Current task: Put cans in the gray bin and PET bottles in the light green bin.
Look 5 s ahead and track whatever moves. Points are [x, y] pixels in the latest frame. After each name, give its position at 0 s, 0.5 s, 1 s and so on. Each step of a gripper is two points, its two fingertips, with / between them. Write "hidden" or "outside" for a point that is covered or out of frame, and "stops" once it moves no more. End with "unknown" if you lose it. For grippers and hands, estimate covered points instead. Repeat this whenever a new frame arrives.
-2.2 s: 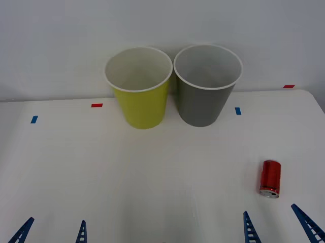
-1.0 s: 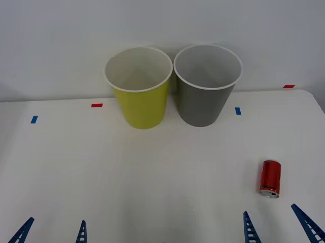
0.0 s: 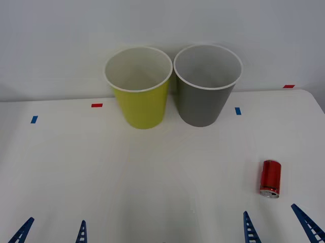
robot's right gripper: [248, 215]/[292, 208] [248, 215]/[292, 208] [247, 217]/[291, 209] [254, 213]/[300, 207] [266, 200]/[309, 201] [279, 188]/[321, 193] [276, 176]/[311, 188] [278, 169]/[312, 187] [279, 169]/[314, 188] [280, 166]/[317, 176] [268, 163]/[300, 173]

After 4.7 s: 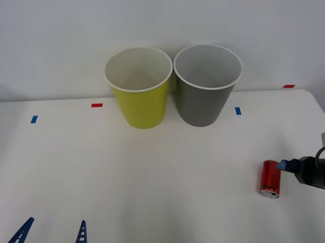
red soda can: [270, 179] [270, 179] [270, 179] [270, 179] [270, 179] [270, 179] [270, 178] [270, 174] [269, 163] [267, 142] [264, 120]
robot's right gripper: [278, 166]/[313, 175] [265, 162]/[297, 171] [262, 169]/[293, 176] [257, 170]/[287, 179] [250, 168]/[280, 178] [252, 169]/[282, 179] [263, 171]/[271, 174] [263, 169]/[264, 170] [267, 162]/[268, 162] [275, 151]/[276, 151] [264, 117]/[265, 117]

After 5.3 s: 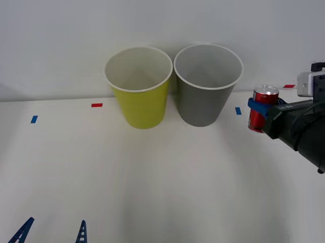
red soda can: [263, 109] [253, 70] [244, 41] [233, 30] [224, 28] [220, 29] hidden hidden hidden hidden hidden
robot's right gripper: [255, 96]/[256, 95] [248, 54]/[249, 54] [232, 28]/[233, 28] [228, 18]/[229, 18] [219, 16]/[220, 16] [215, 18]/[218, 17] [193, 24]/[226, 17] [193, 24]/[229, 15] [223, 41]/[263, 34] [241, 77]/[282, 72] [245, 92]/[286, 89]

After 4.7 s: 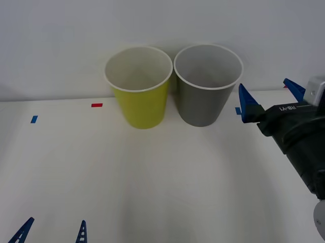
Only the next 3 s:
robot's right gripper: [242, 86]/[283, 81] [246, 98]/[287, 94] [250, 109]/[291, 107] [261, 151]/[302, 149] [270, 187]/[313, 186] [266, 208]/[308, 207] [266, 209]/[308, 208]

